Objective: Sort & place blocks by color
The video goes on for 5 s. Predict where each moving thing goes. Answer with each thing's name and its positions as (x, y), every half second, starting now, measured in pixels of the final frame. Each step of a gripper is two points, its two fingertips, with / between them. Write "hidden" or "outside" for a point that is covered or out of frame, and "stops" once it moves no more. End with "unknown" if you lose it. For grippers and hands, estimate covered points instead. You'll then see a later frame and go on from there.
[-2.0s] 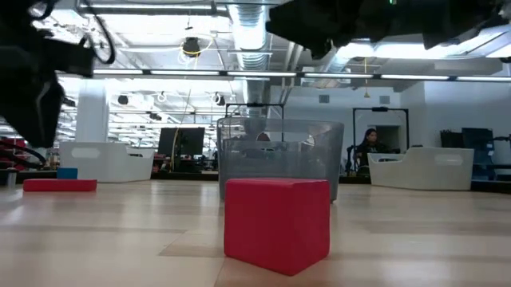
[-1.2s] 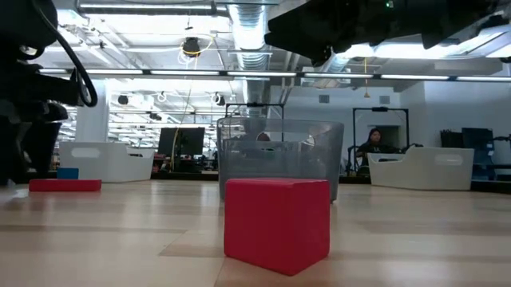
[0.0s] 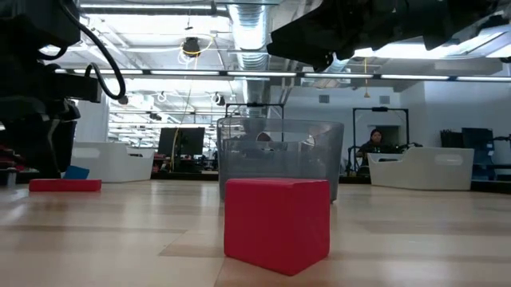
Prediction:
red flat rectangular block: (65, 185) (69, 185) (89, 172) (137, 127) (174, 76) (192, 42) (210, 44) (218, 59) (240, 56) (296, 60) (352, 65)
blue triangular block: (76, 175) (84, 179) (87, 182) stops
robot's left gripper: (66, 171)/(55, 177) (63, 186)/(53, 194) (68, 185)/(64, 187) (135, 132)/(134, 134) (169, 92)/(165, 86) (188, 59)/(183, 48) (207, 60)/(202, 51) (213, 76)/(207, 67) (215, 71)/(208, 60) (219, 93)/(211, 82) (234, 65)/(228, 52)
robot's right gripper: (271, 39)/(267, 52) (272, 36)/(268, 50) (272, 38)/(268, 52) (267, 54)/(266, 63) (263, 33)/(256, 22) (256, 22)/(247, 8) (235, 42)/(220, 33) (230, 53)/(218, 46) (232, 62)/(228, 58) (299, 69)/(295, 68) (359, 58)/(357, 59)

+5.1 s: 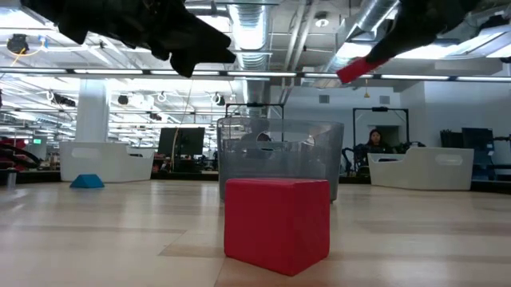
red flat rectangular block: (363, 65) (385, 99) (417, 148) (430, 166) stops
red cube: (277, 225) (277, 225) (277, 225) (277, 225) (277, 225) (277, 225) (277, 225) (277, 225) (277, 225) (278, 224) (289, 219)
robot's left gripper: (236, 61)/(231, 47) (241, 64)/(240, 52) (252, 101)/(256, 94) (252, 100)/(256, 92) (246, 98)/(253, 94) (246, 97)/(252, 97) (269, 74)/(266, 69) outside (346, 2)/outside (339, 142)/(287, 140) (291, 213)/(258, 223)
robot's right gripper: (364, 62)/(363, 63) (380, 95)/(382, 94) (407, 145)/(410, 144) (406, 170)/(411, 168) (395, 156)/(404, 153) (371, 117)/(376, 119) (356, 76)/(354, 83) (350, 47)/(347, 61) (345, 53)/(341, 64) (365, 50)/(359, 66) (364, 41)/(358, 57)

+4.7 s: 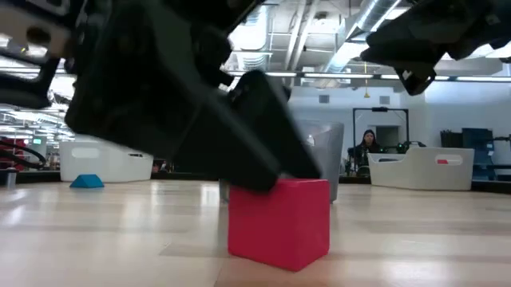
red cube: (279, 223) (296, 216) (319, 119) (341, 21) hidden hidden (344, 2) (350, 30) (378, 94) (400, 133) hidden
robot's left gripper: (314, 189)/(268, 199) (292, 209)/(274, 216) (311, 98)/(311, 97) (339, 1)/outside outside outside outside (299, 36)/(312, 10) (252, 91)/(263, 89) (241, 120)/(251, 120) (239, 122)/(248, 122)
robot's right gripper: (367, 42)/(361, 58) (354, 37)/(349, 53) (373, 27)/(363, 39) outside outside outside outside (338, 23)/(337, 19) (379, 103)/(386, 101) (395, 153)/(403, 150) (398, 182)/(409, 177)

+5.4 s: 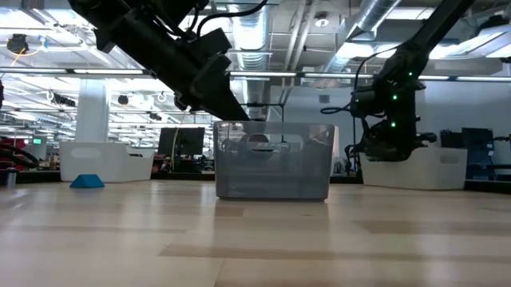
blue triangular block: (87, 182) (87, 182) (87, 182) (87, 182) (87, 182) (87, 182) (87, 182) (87, 182) (92, 182) (97, 181) (101, 181)
robot's left gripper: (237, 124)/(247, 123) (237, 123)/(247, 122) (230, 97)/(241, 94) (194, 71)/(205, 68) (183, 80)/(192, 73) (164, 72)/(172, 59) (68, 126)/(76, 130) (57, 177)/(64, 183) (51, 168)/(66, 179) (83, 175)/(104, 183) (92, 190)/(104, 193)
robot's right gripper: (397, 185)/(411, 179) (399, 165)/(414, 160) (389, 144)/(398, 142) (365, 85)/(370, 88) (353, 17)/(347, 29) outside/(331, 12) (293, 13)/(288, 26) outside/(282, 3) (272, 2)/(274, 30) (277, 20)/(278, 45) (280, 24)/(281, 49)

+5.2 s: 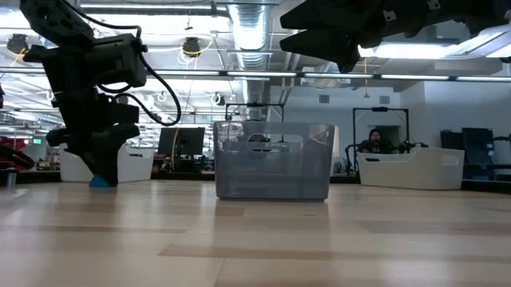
blue triangular block: (102, 181) (101, 182) (101, 182) (101, 182) (102, 182) (103, 182) (133, 158) (187, 108) (209, 68) (223, 42) (231, 47)
robot's left gripper: (96, 189)/(103, 191) (127, 161)/(130, 161) (123, 157)/(110, 163) (128, 162)/(101, 173) (118, 172)/(92, 182) (111, 181)/(88, 189) (117, 178)/(105, 182) (194, 81)/(191, 88) (215, 60)/(214, 70) (226, 37)/(228, 46) (234, 45)/(235, 53)
robot's right gripper: (280, 24)/(281, 49) (279, 38)/(280, 58) (281, 43)/(281, 62) (287, 58)/(287, 74) (291, 59)/(289, 75) (293, 64)/(291, 79) (290, 58)/(290, 76) (261, 41)/(272, 72) (226, 27)/(239, 57) (224, 35)/(236, 61) (229, 50)/(233, 57)

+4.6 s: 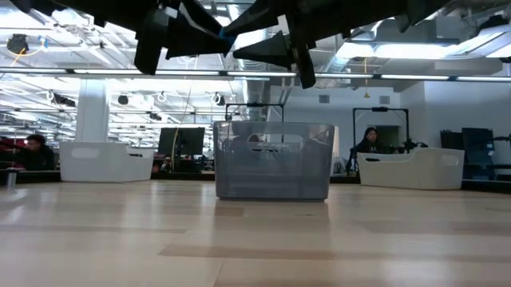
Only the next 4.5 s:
blue triangular block: (224, 39) (233, 49) (270, 100) (263, 140) (257, 164) (257, 169) (257, 175) (257, 180) stops
robot's left gripper: (228, 37)/(229, 46) (234, 45)/(235, 53) (223, 29)/(234, 27) (202, 29)/(213, 22) (189, 45)/(201, 48) (180, 66)/(191, 66) (113, 101)/(111, 79) outside outside outside
robot's right gripper: (224, 36)/(235, 59) (230, 52)/(233, 58) (269, 98)/(271, 102) (261, 134)/(263, 136) (262, 167)/(265, 169) (253, 151)/(263, 157) (283, 54)/(288, 69) (345, 62)/(341, 79) (340, 93)/(336, 106) (341, 88)/(337, 102)

